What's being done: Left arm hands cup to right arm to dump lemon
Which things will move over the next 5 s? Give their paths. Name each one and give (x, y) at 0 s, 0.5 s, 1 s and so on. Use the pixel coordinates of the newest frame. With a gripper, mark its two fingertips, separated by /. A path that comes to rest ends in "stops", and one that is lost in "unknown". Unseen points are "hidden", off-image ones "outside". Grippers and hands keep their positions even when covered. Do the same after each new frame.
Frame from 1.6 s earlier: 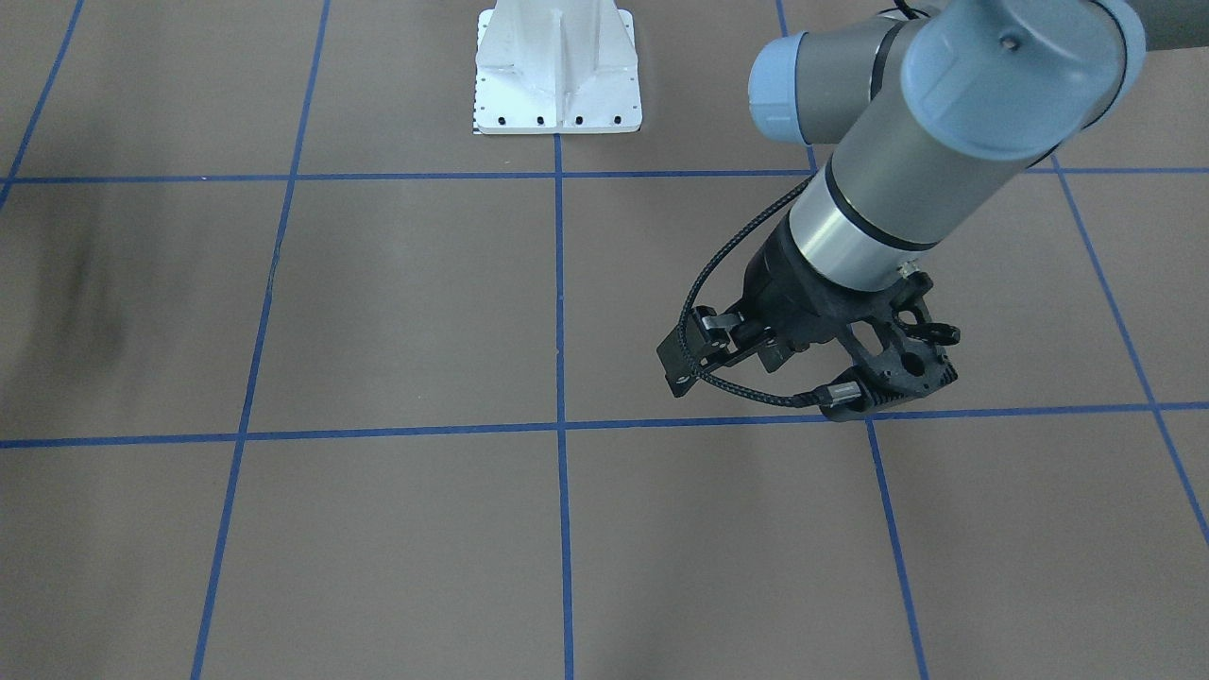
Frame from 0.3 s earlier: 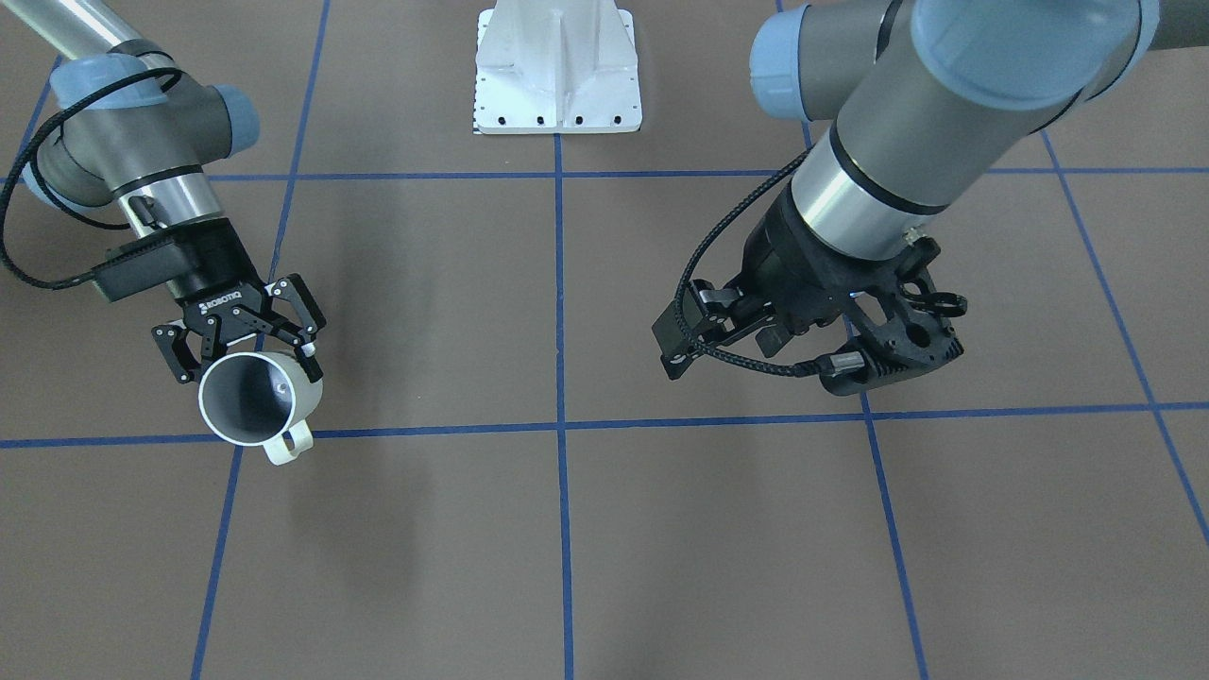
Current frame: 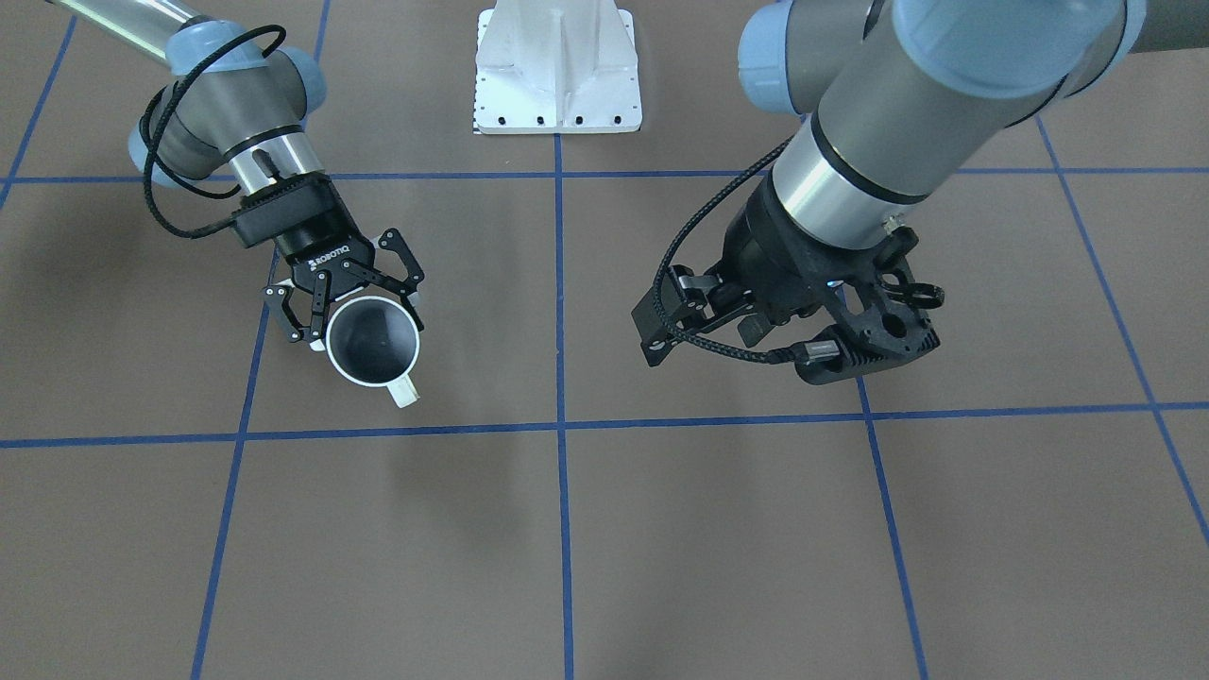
white HOME mug: (374, 342) (415, 318) (455, 294) (490, 273) (493, 270) stops
robot's left gripper: (741, 339)/(652, 355) (716, 314)/(628, 327) (672, 293)/(588, 302) (638, 274)/(554, 278) (611, 262)/(533, 261) (592, 257)/(526, 254) (568, 252)/(529, 249) (561, 251)/(526, 249) (557, 263)/(526, 261) stops
robot's right gripper: (415, 335)/(345, 369) (469, 310)/(406, 342) (503, 284)/(442, 316) (515, 268)/(454, 302) (518, 266)/(457, 300) (526, 262)/(466, 297) stops

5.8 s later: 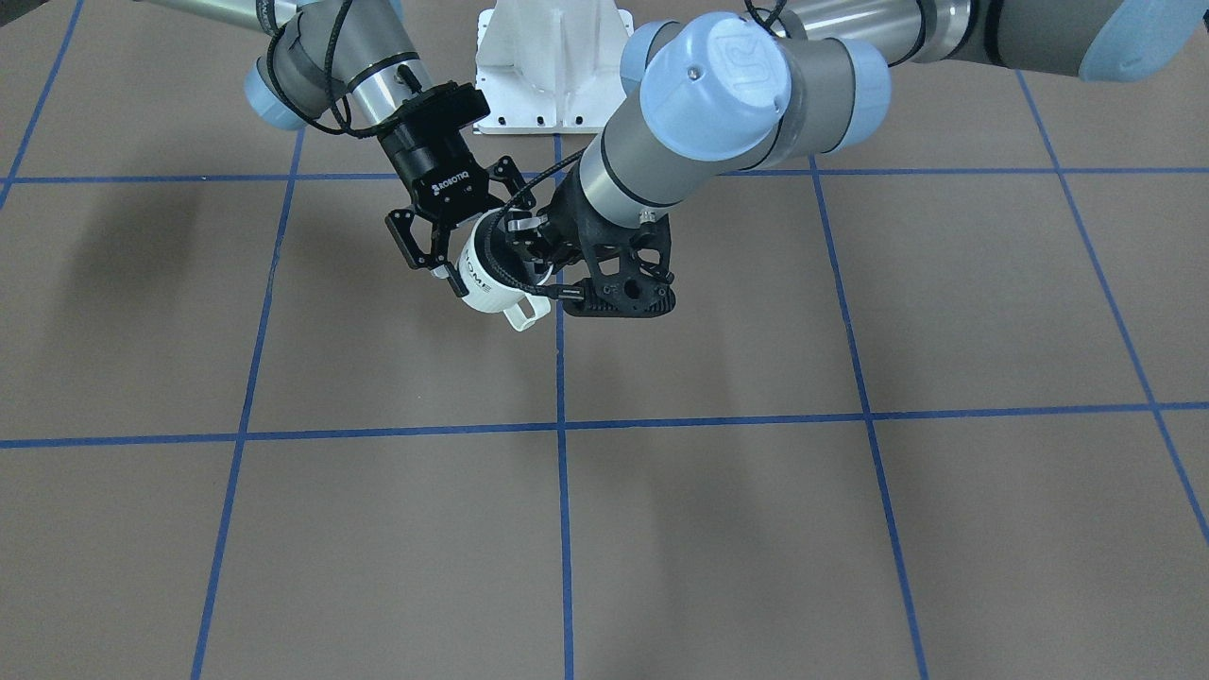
white HOME mug: (501, 266) (504, 274) (508, 281) (511, 288) (560, 311) (615, 335) (728, 364) (924, 383) (991, 331) (1057, 279) (1035, 288)
robot's left gripper: (547, 264)/(538, 264) (544, 264)/(541, 264) (546, 267)/(543, 266) (558, 277)/(554, 277) (575, 290)/(571, 290) (635, 321)/(632, 321) (773, 337)/(769, 338) (980, 379)/(977, 379) (1081, 345)/(1077, 345) (1107, 263)/(1104, 263) (1065, 268)/(1062, 268)
robot's right gripper: (528, 260)/(468, 295) (530, 257)/(462, 295) (530, 257)/(462, 295) (527, 258)/(459, 296) (526, 259)/(459, 297) (483, 304)/(408, 338) (333, 381)/(241, 417) (158, 412)/(56, 451) (28, 403)/outside outside outside

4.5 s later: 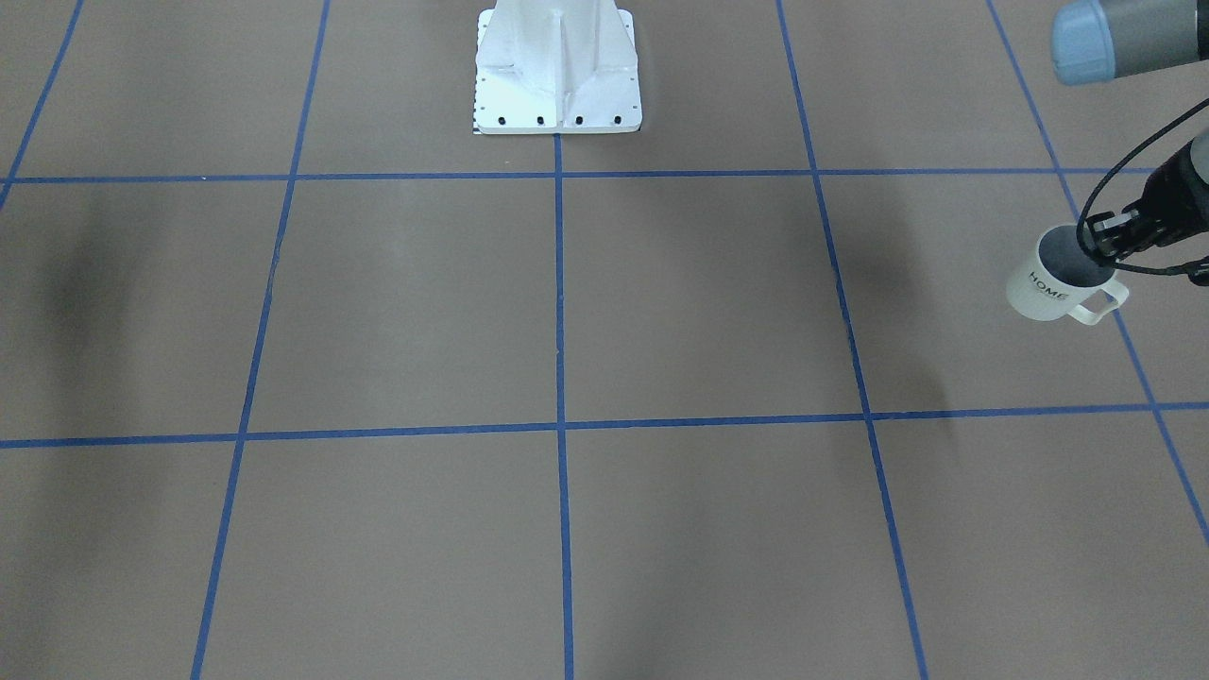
white HOME mug: (1062, 276) (1033, 289) (1011, 299) (1004, 300) stops
robot's left gripper: (1105, 261)/(1101, 261) (1064, 271)/(1062, 271) (1044, 287)/(1042, 287) (1039, 285)/(1036, 286) (1048, 284)/(1024, 286) (1074, 274)/(1012, 277) (1178, 260)/(1109, 268) outside/(1182, 277) outside outside outside

